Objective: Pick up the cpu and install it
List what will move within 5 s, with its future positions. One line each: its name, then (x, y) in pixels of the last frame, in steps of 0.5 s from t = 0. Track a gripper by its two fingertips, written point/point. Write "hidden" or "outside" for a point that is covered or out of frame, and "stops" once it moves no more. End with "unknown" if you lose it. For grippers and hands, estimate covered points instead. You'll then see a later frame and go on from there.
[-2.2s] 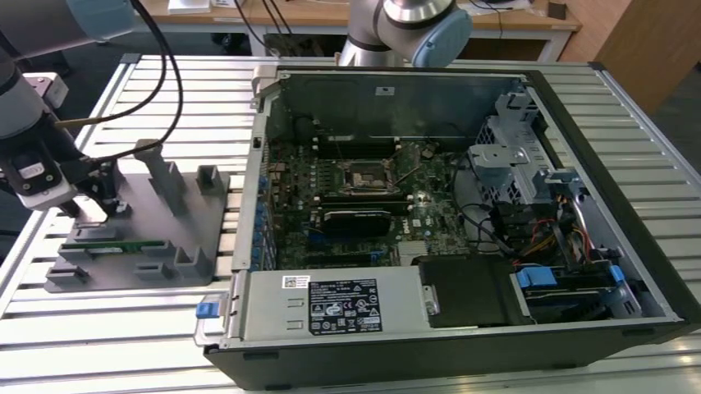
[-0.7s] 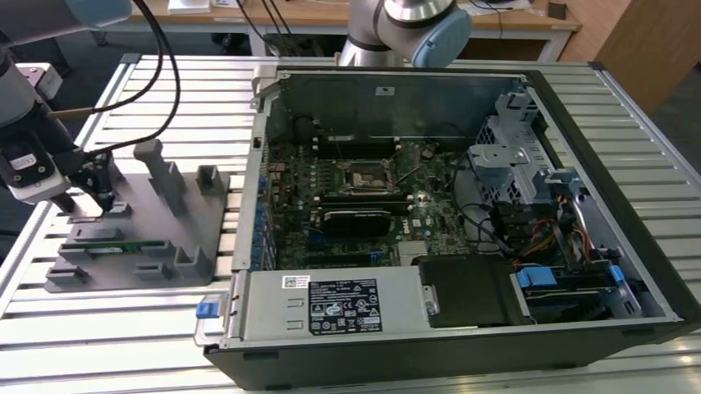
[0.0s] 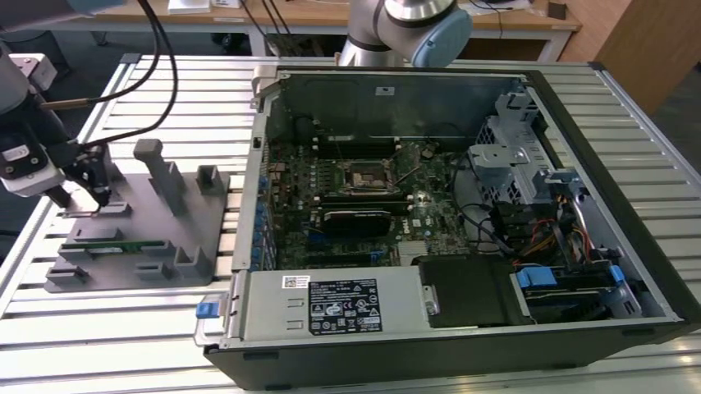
silver square CPU: (81, 199) (78, 195) (75, 192) (72, 188) (69, 184) (65, 179) (61, 175) (57, 170) (53, 166) (49, 161) (45, 155)
gripper: (108, 210)/(75, 212) (105, 206)/(73, 208) (103, 202)/(70, 204) (100, 198)/(67, 200) (97, 194)/(63, 196) (94, 189)/(59, 191) (90, 184)/(55, 187) (87, 180)/(52, 182) (84, 175)/(48, 177) (81, 170)/(44, 172) (77, 165)/(40, 167)

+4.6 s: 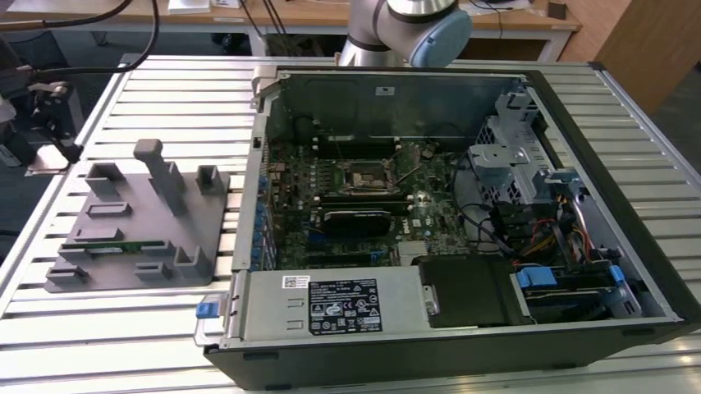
silver square CPU: (48, 160) (44, 154) (40, 149) (35, 143) (31, 137) (27, 131) (24, 125) (26, 124) (27, 122) (28, 120) (32, 118)
gripper: (80, 169)/(43, 171) (77, 164)/(39, 166) (73, 159)/(36, 161) (70, 154)/(32, 156) (67, 148)/(28, 150) (63, 142)/(24, 144) (59, 136)/(19, 138) (55, 130)/(15, 132) (55, 130)/(14, 132) (57, 130)/(17, 132) (68, 130)/(28, 131)

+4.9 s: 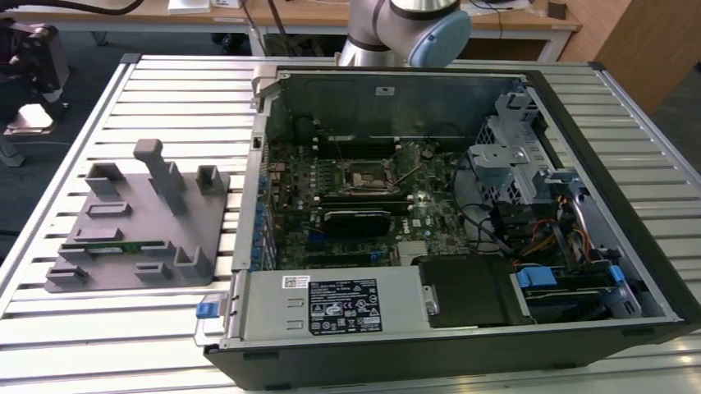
silver square CPU: (30, 118) (41, 118) (52, 118) (63, 118) (73, 118) (84, 118) (95, 118) (105, 118) (116, 117) (127, 117) (138, 117)
gripper: (66, 130)/(25, 131) (77, 130)/(37, 131) (87, 130)/(47, 131) (96, 129)/(56, 131) (105, 129)/(66, 131) (115, 129)/(75, 131) (124, 129)/(85, 130) (134, 129)/(95, 130) (145, 128)/(106, 130) (155, 128)/(116, 130) (166, 128)/(127, 130)

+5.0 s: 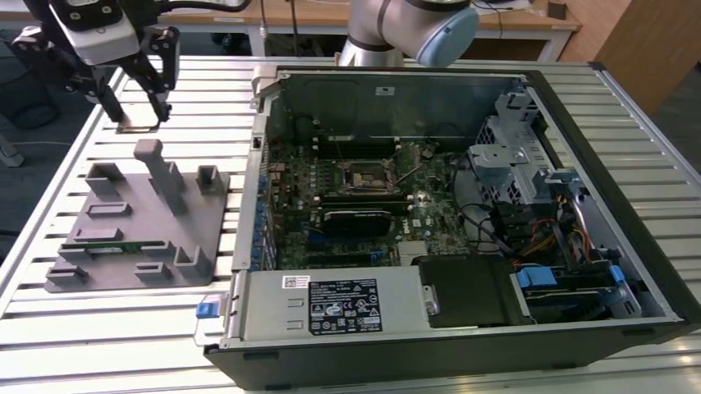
silver square CPU: (138, 117) (150, 117) (161, 117) (173, 117) (190, 117) (205, 117) (217, 117) (228, 117) (239, 117) (251, 116) (259, 116)
gripper: (166, 128)/(127, 130) (177, 128)/(139, 129) (188, 128)/(150, 129) (199, 127)/(161, 129) (218, 127)/(181, 129) (229, 127)/(192, 129) (239, 127)/(203, 128) (250, 127)/(214, 128) (261, 126)/(224, 128) (272, 126)/(236, 128) (282, 126)/(247, 127)

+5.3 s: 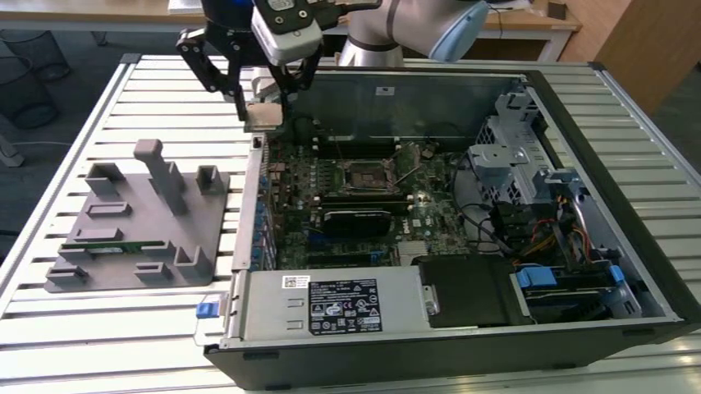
silver square CPU: (264, 116) (269, 115) (276, 114) (284, 112) (288, 109) (295, 107) (303, 106) (311, 104) (319, 102) (329, 101) (340, 101)
gripper: (285, 126)/(249, 127) (289, 126)/(254, 127) (296, 125)/(261, 125) (303, 123)/(268, 124) (307, 120)/(272, 120) (313, 117)/(279, 118) (321, 115)/(287, 115) (329, 113)/(296, 113) (336, 111)/(303, 111) (344, 110)/(311, 110) (355, 110)/(323, 110)

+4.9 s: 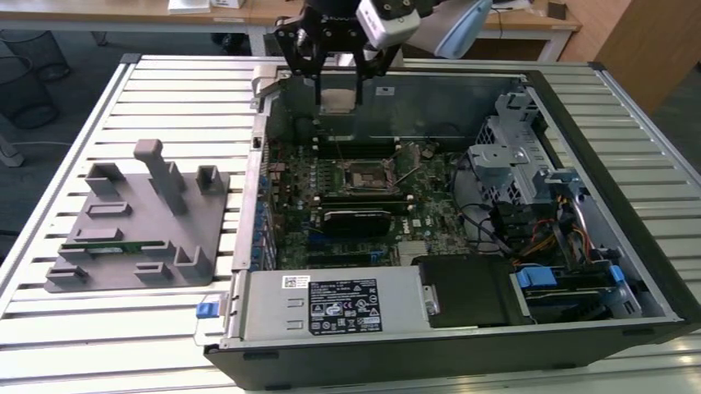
silver square CPU: (337, 101) (349, 101) (357, 101) (360, 101) stops
gripper: (353, 110)/(320, 110) (365, 109)/(332, 109) (372, 109)/(339, 109) (374, 109)/(342, 110) (377, 110)/(345, 110) (378, 110)/(346, 110) (378, 110)/(346, 110) (379, 112)/(346, 111) (379, 115)/(347, 111) stops

